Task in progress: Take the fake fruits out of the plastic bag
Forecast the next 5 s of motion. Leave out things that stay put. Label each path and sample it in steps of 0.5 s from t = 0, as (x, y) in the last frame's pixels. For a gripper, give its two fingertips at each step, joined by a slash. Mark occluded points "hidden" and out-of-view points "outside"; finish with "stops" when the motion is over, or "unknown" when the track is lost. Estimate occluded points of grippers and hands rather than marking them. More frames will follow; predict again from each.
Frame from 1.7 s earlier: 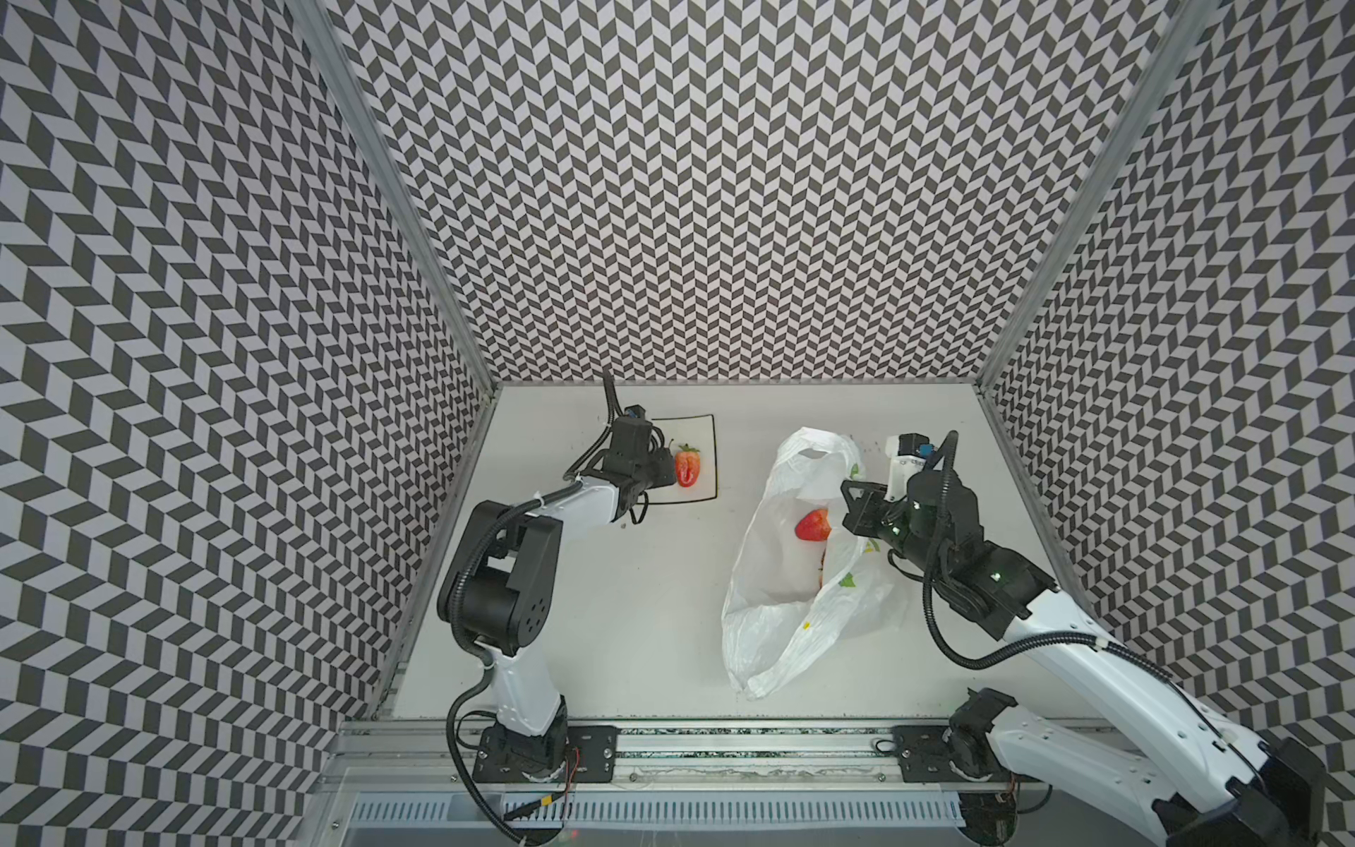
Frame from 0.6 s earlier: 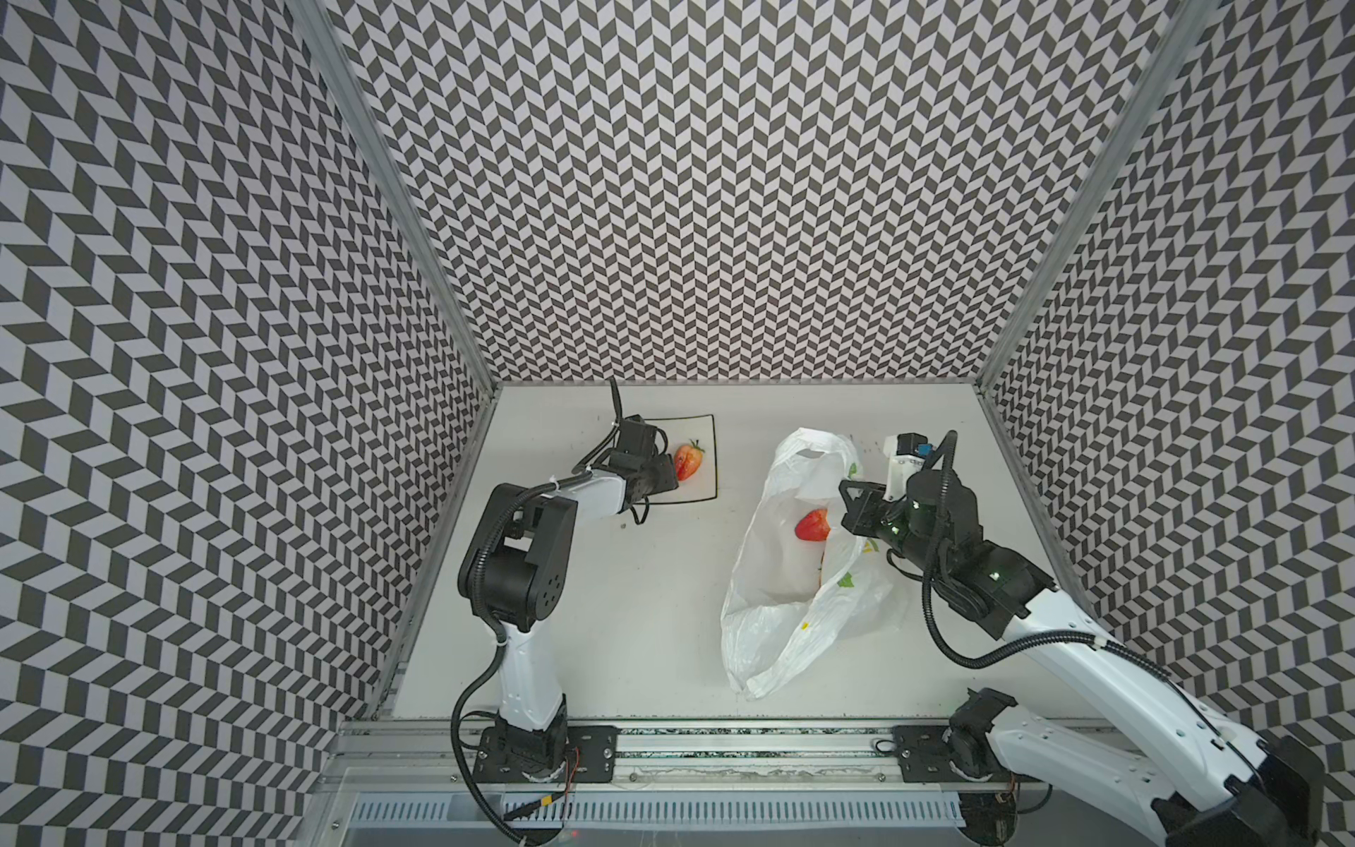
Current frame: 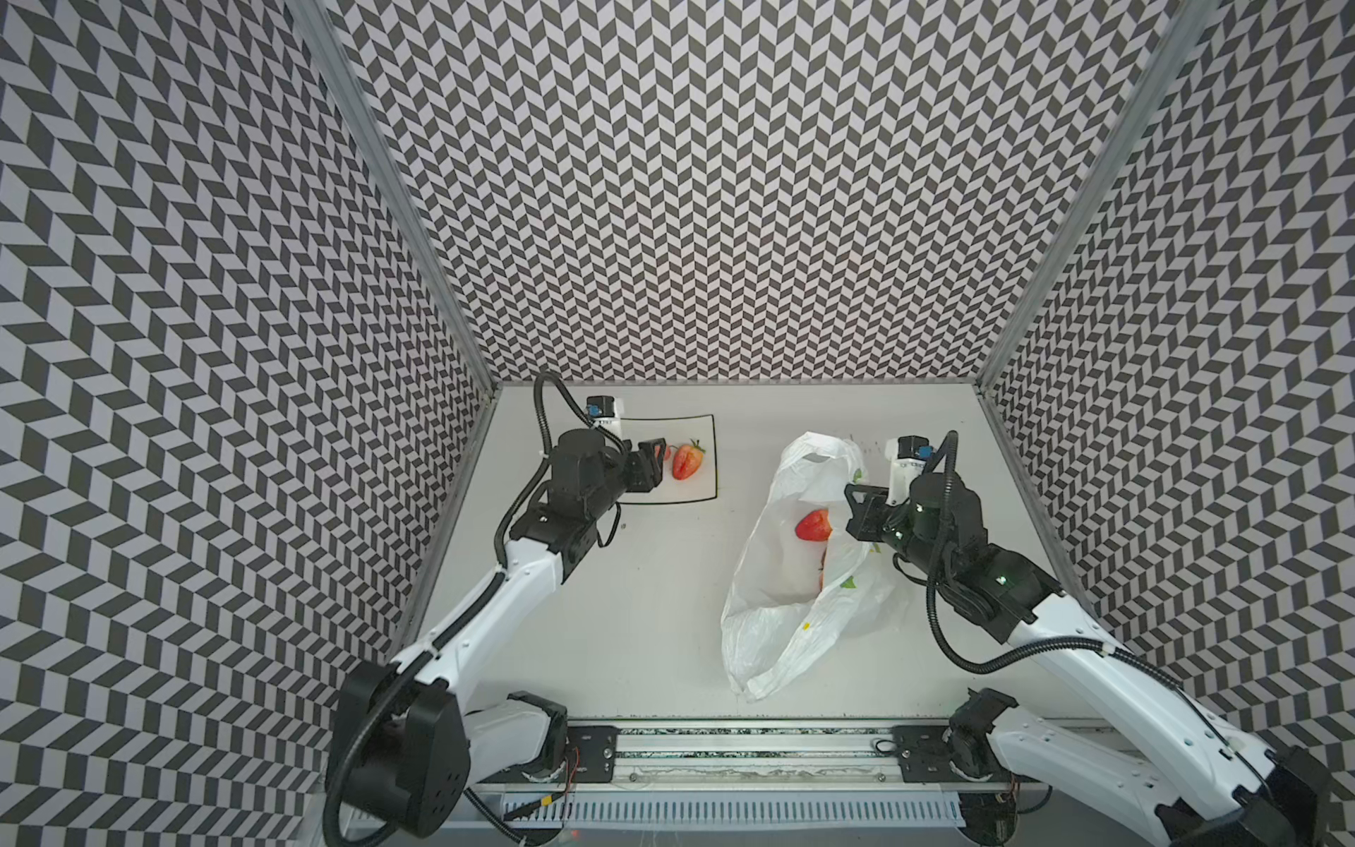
white plastic bag: (809, 563) (802, 572) (800, 577) (804, 576) (809, 573) (817, 548) (829, 513) (815, 548) (815, 562) (826, 560) (843, 551)
robot's left gripper: (634, 444)/(666, 443) (730, 489)/(766, 525) (733, 469)/(766, 494) (762, 479)/(763, 481) (763, 474)/(764, 476) (756, 466)/(757, 467) (764, 456)/(765, 457) (738, 492)/(739, 492) (737, 492)/(739, 493) (737, 495)/(738, 496) (766, 524)/(767, 525)
robot's right gripper: (846, 488)/(847, 489) (827, 506)/(828, 506) (810, 519)/(812, 519) (808, 520)/(839, 519) (828, 546)/(869, 554) (851, 524)/(853, 524) (880, 435)/(882, 435) (831, 522)/(879, 526) (839, 544)/(894, 557) (895, 575)/(905, 579) (902, 539)/(943, 557)

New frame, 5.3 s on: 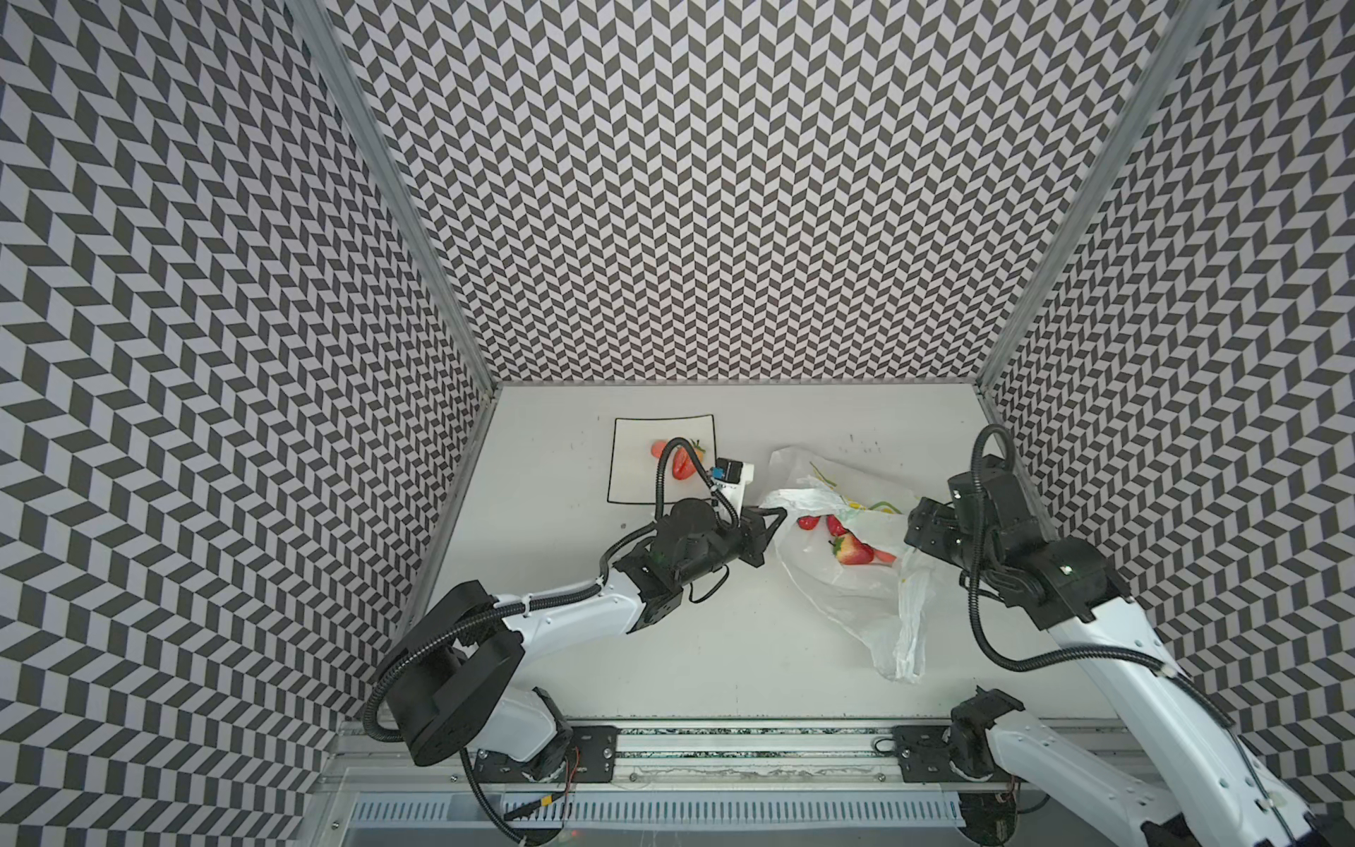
red-yellow strawberry with green leaves: (851, 551) (847, 553) hidden hidden hidden hidden hidden hidden (873, 528) (922, 504) (912, 444)
small orange-red fruit: (883, 557) hidden hidden hidden hidden hidden hidden hidden hidden (889, 525) (889, 525)
robot's left gripper: (785, 512)/(786, 512) (789, 506)/(790, 506) (787, 505)/(788, 505) (795, 526)/(797, 527) (796, 529)/(797, 530) (796, 529)/(797, 530) (795, 528)/(796, 529) (799, 517)/(800, 518) (799, 510)/(803, 512) (776, 495)/(820, 525) (748, 508)/(786, 560)
robot's right gripper: (913, 515)/(962, 536) (832, 549)/(860, 543) (826, 573)/(848, 573) (838, 544)/(871, 562) (842, 521)/(876, 546) (850, 520)/(884, 545) (853, 522)/(876, 536) (847, 530)/(871, 541) (852, 536)/(875, 542) (901, 508)/(925, 518) (901, 439)/(928, 448)

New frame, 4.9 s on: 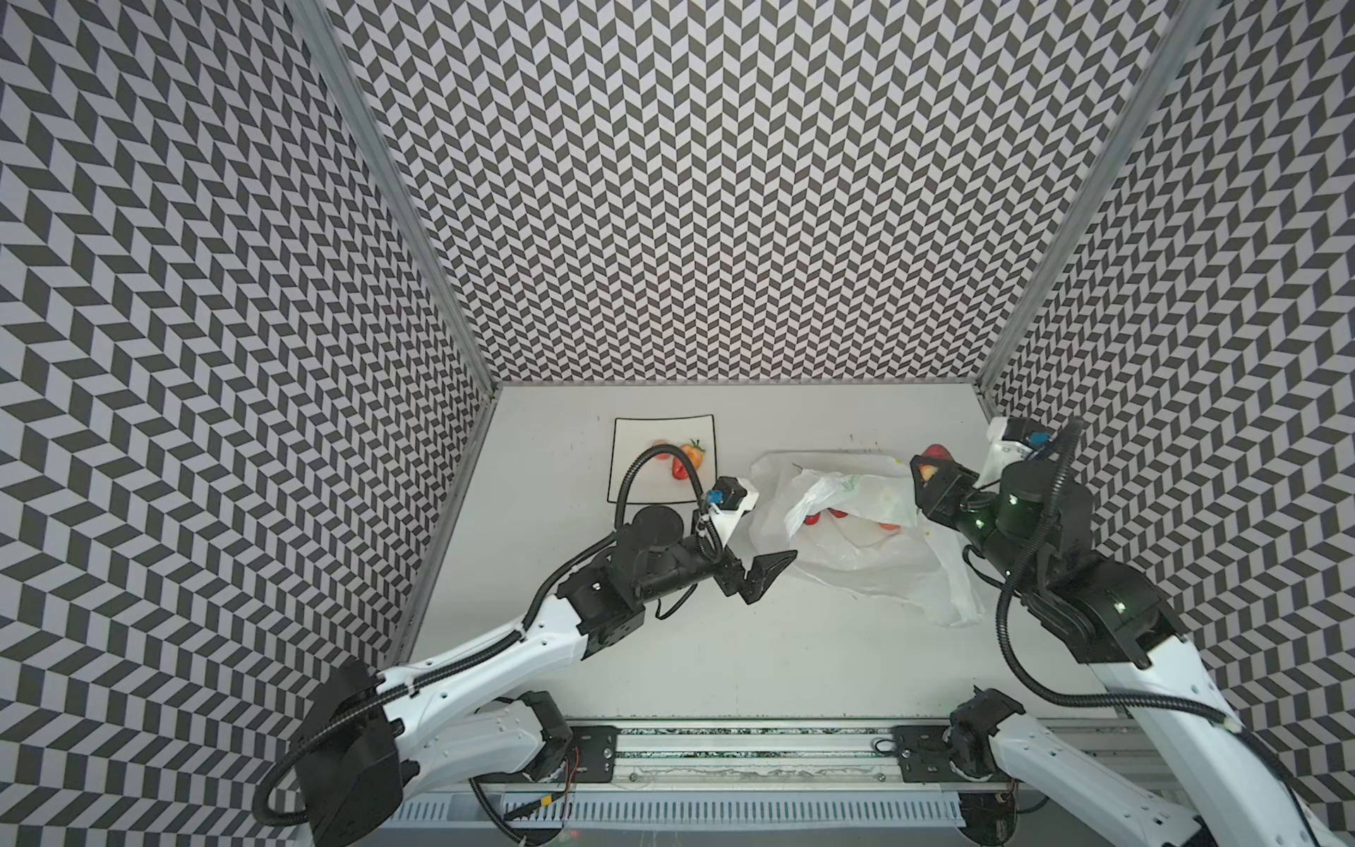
red-yellow strawberry with green leaves: (932, 462) (834, 375) (698, 449) hidden hidden (648, 474) stops
robot's left gripper: (757, 507)/(796, 555) (641, 478)/(698, 500) (530, 497)/(578, 461) (523, 507)/(566, 467) (527, 505)/(572, 468) (527, 504)/(575, 467) (555, 474)/(604, 453) (717, 481)/(765, 510) (779, 483)/(823, 514) (808, 493)/(809, 494) (794, 480)/(796, 481)
robot's right gripper: (915, 459)/(940, 470) (816, 377)/(842, 379) (668, 447)/(690, 440) (639, 474)/(661, 468) (635, 475)/(658, 470) (615, 472)/(658, 462) (662, 428)/(703, 419) (813, 522)/(848, 522) (853, 564)/(882, 574) (837, 534)/(863, 529) (833, 536)/(845, 521)

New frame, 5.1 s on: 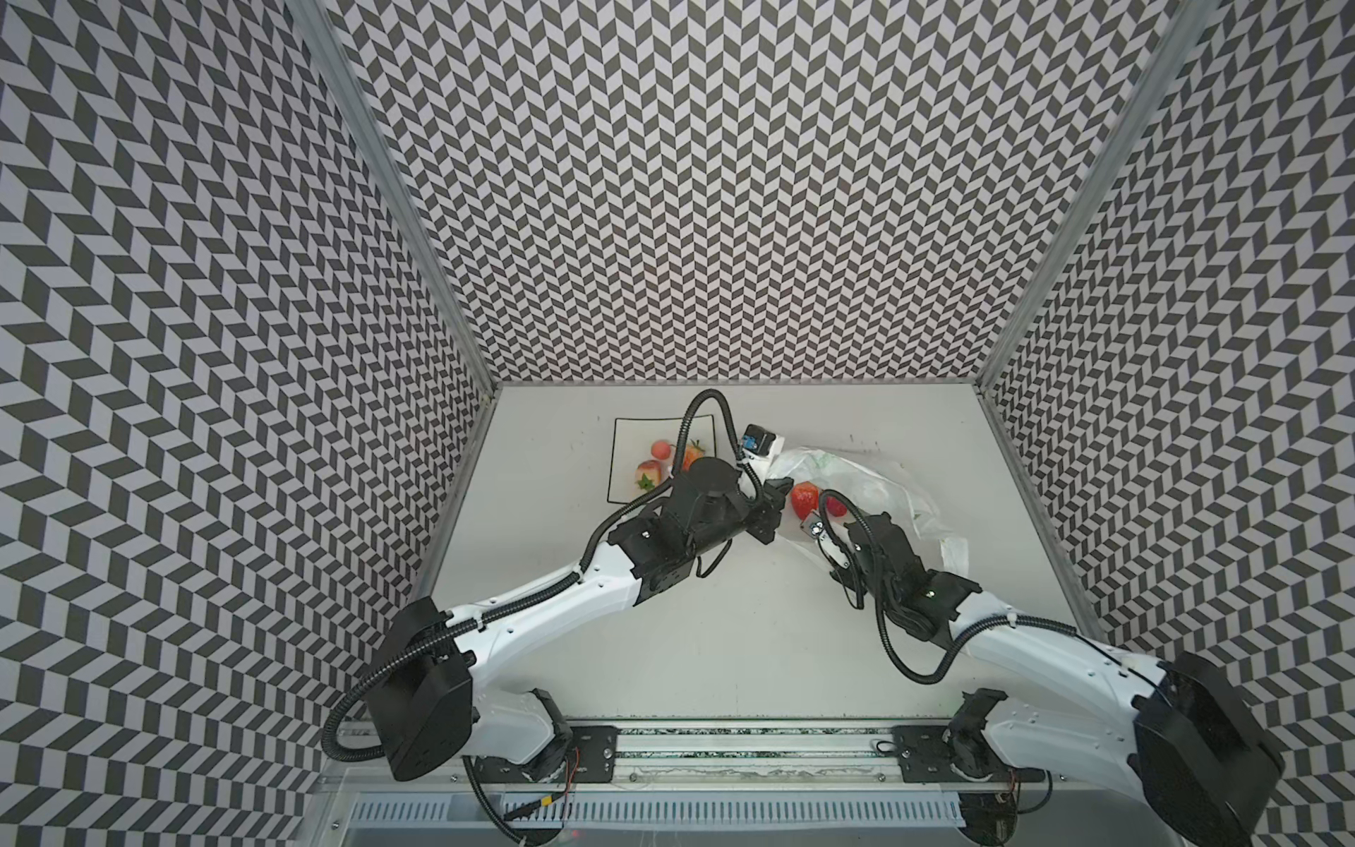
white plastic bag: (860, 525) (850, 524) (843, 522) (840, 520) (835, 512) (836, 512) (835, 516) (834, 518) (838, 524) (841, 529) (838, 542)
red apple with stem: (805, 500) (794, 504) (788, 506) hidden hidden hidden (796, 506) (831, 529) (877, 515) (868, 453) (745, 415)
red strawberry with green top: (834, 504) (820, 501) (811, 500) hidden hidden hidden (805, 489) (809, 493) (812, 497) (813, 498) hidden
robot's left gripper: (791, 482)/(792, 483) (772, 511)/(773, 512) (779, 527)/(780, 528) (783, 529)/(784, 530) (786, 524)/(787, 525) (785, 521)/(787, 522) (779, 515)/(780, 516) (774, 513)/(776, 514) (766, 513)/(790, 527) (747, 501)/(788, 532) (590, 477)/(637, 466)
robot's right gripper: (837, 540)/(847, 525) (826, 526)/(846, 510) (790, 515)/(818, 514) (769, 502)/(797, 503) (762, 495)/(791, 496) (763, 494)/(786, 495) (776, 508)/(800, 507) (811, 537)/(835, 535) (861, 515)/(887, 516) (844, 454)/(870, 451) (729, 419)/(753, 414)

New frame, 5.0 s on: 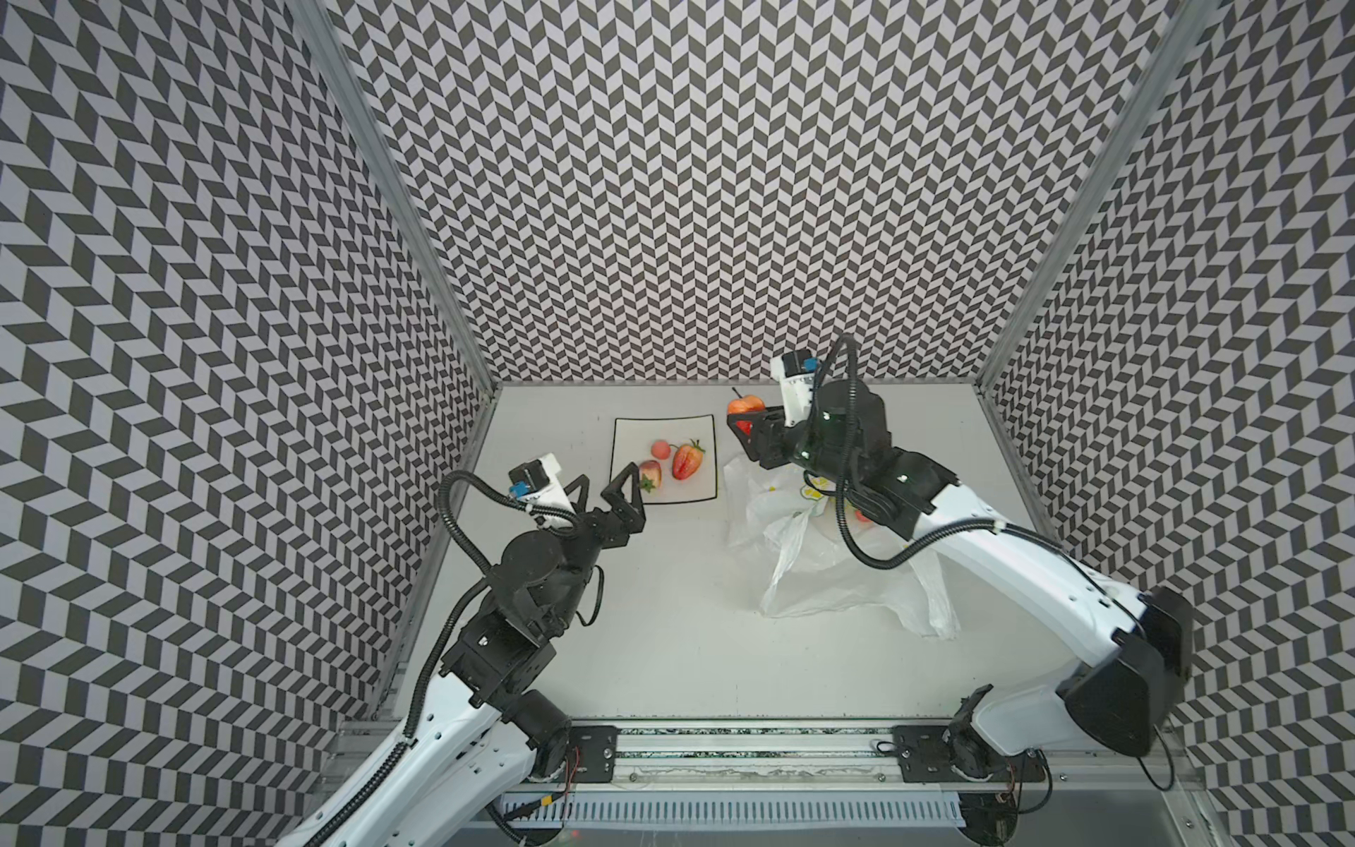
red apple with stem: (745, 415) (673, 423) (696, 425) (701, 435) stops
robot's left gripper: (590, 477)/(637, 466) (555, 507)/(600, 482) (561, 505)/(608, 482) (566, 502)/(614, 481) (568, 500)/(616, 481) (602, 486)/(649, 478) (682, 487)/(722, 510) (758, 521)/(795, 566) (773, 534)/(786, 547) (776, 525)/(777, 526) (776, 523)/(777, 524)
robot's right gripper: (729, 419)/(753, 414) (664, 420)/(687, 417) (686, 413)/(707, 412) (694, 434)/(715, 433) (677, 437)/(708, 435) (680, 389)/(714, 386) (755, 413)/(791, 405) (836, 493)/(876, 487) (847, 533)/(877, 524) (801, 588)/(821, 578) (781, 559)/(805, 562)

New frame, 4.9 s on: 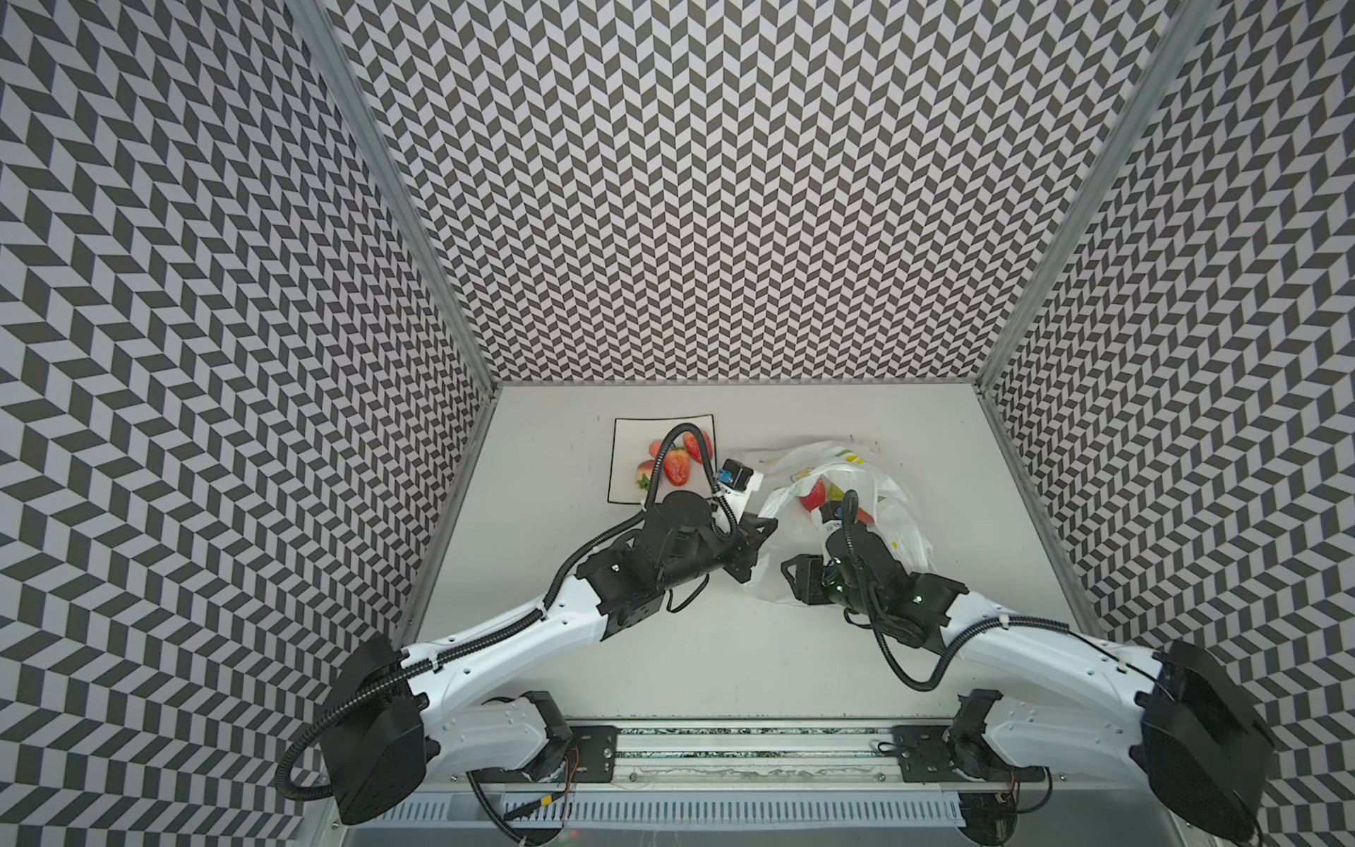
red strawberry with green top: (813, 495) (811, 492) hidden (805, 498) hidden hidden hidden (802, 531) (818, 534) (848, 513) (824, 442)
robot's left gripper: (776, 524)/(777, 525) (776, 523)/(777, 525) (777, 523)/(779, 524) (780, 523)/(781, 524) (781, 522)/(783, 524) (780, 521)/(782, 522) (778, 518)/(779, 519) (775, 511)/(777, 512) (778, 498)/(779, 499) (775, 497)/(783, 502) (744, 492)/(786, 524)
robot's right gripper: (783, 565)/(807, 566) (785, 522)/(808, 534) (792, 494)/(816, 508) (798, 474)/(824, 490) (794, 468)/(828, 480) (790, 477)/(824, 482) (794, 481)/(819, 484) (790, 509)/(814, 510) (798, 533)/(820, 530) (825, 517)/(846, 511) (825, 431)/(846, 417)

